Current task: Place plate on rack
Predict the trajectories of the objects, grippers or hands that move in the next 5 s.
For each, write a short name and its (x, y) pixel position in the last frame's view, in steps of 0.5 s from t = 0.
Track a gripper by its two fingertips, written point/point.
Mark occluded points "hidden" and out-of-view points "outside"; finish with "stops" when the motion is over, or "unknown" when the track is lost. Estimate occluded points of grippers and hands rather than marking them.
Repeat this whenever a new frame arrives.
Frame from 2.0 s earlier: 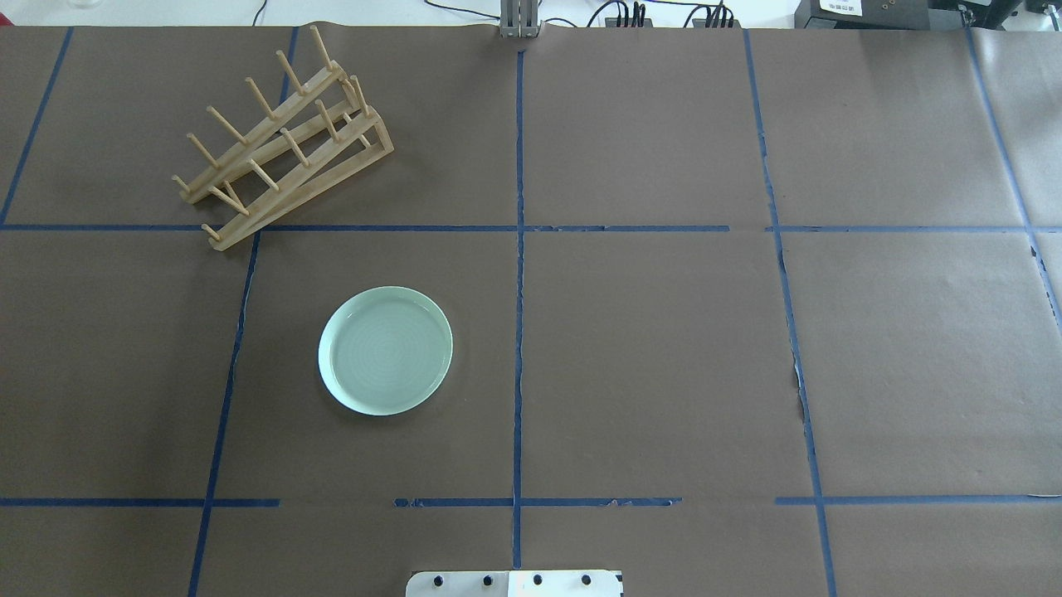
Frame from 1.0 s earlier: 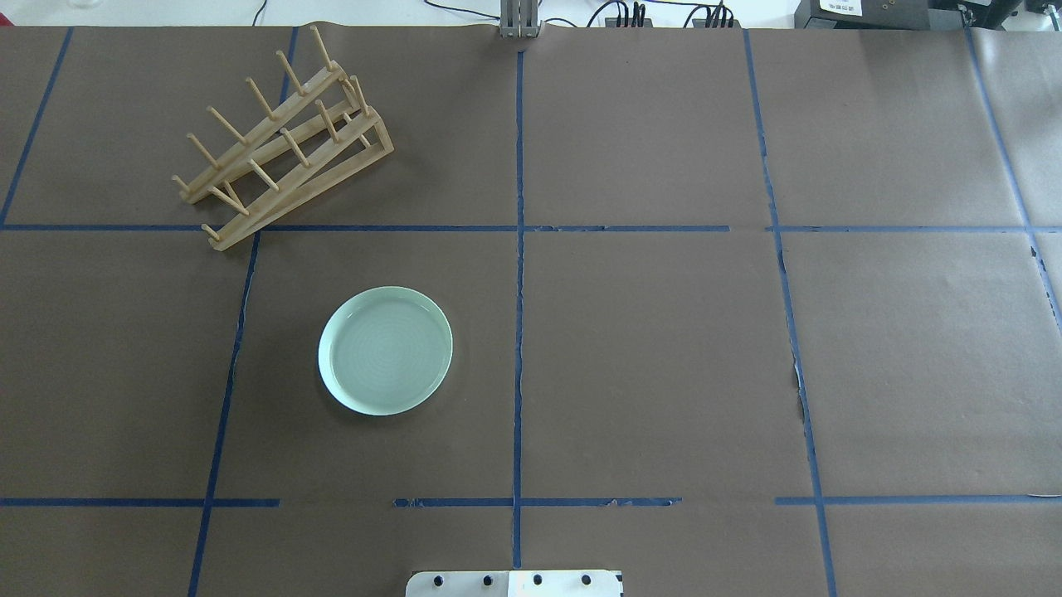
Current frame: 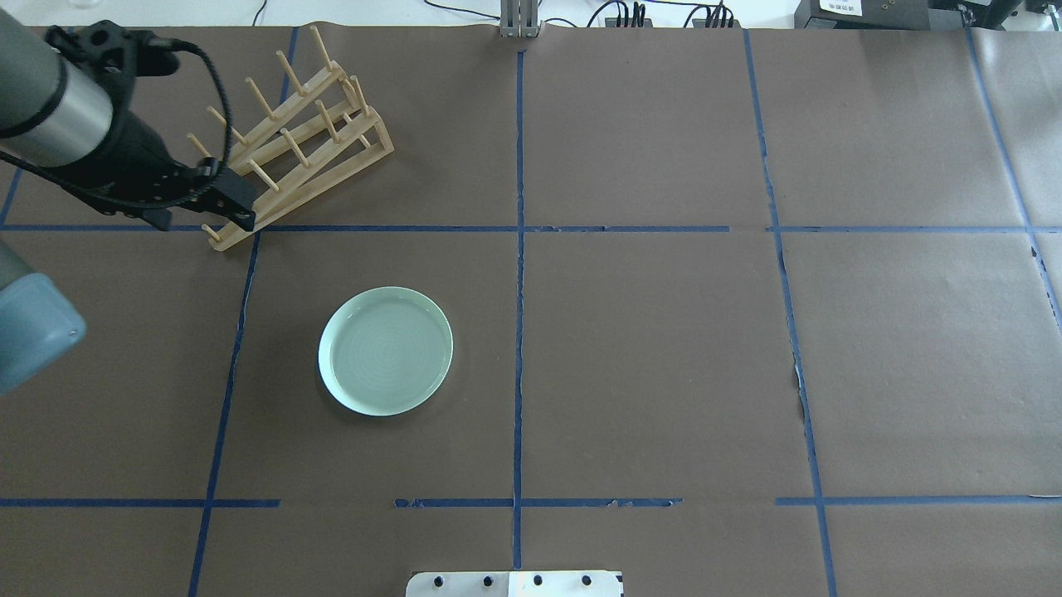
pale green plate: (385, 350) (385, 350) (385, 350) (385, 350) (384, 351) (382, 354) (375, 361) (325, 299) (249, 204) (216, 109) (227, 48)
robot's left gripper: (163, 220)/(241, 222) (300, 278)/(377, 276) (382, 321)/(449, 312) (405, 359)/(468, 351) (412, 365)/(470, 357) (437, 362)/(452, 360) (439, 356)/(445, 355) (398, 291)/(401, 291) (303, 153)/(306, 153) (259, 45)/(261, 44) outside

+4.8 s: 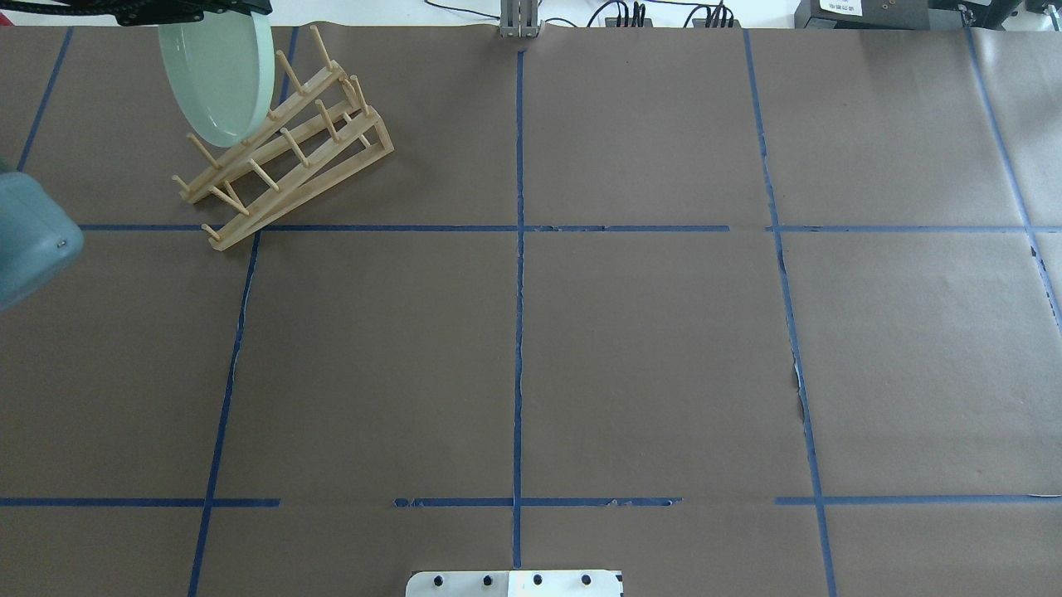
pale green plate: (217, 61) (237, 33) (256, 6) (266, 0) (284, 4) (302, 16) (309, 37) (315, 56) (319, 65) stops
robot's left gripper: (264, 2)/(267, 0) outside outside outside outside outside outside (310, 20)/(311, 19) (301, 40)/(310, 15) (278, 48)/(298, 6) (191, 32)/(226, 5)

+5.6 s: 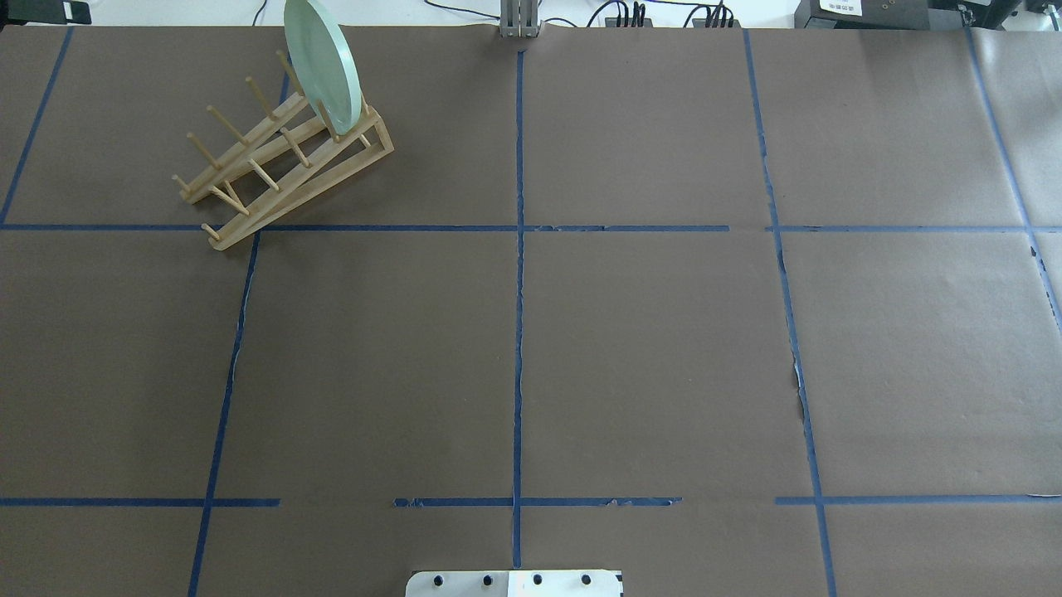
robot's left gripper: (25, 8)/(85, 15) outside/(3, 80) outside outside outside outside outside outside outside stops

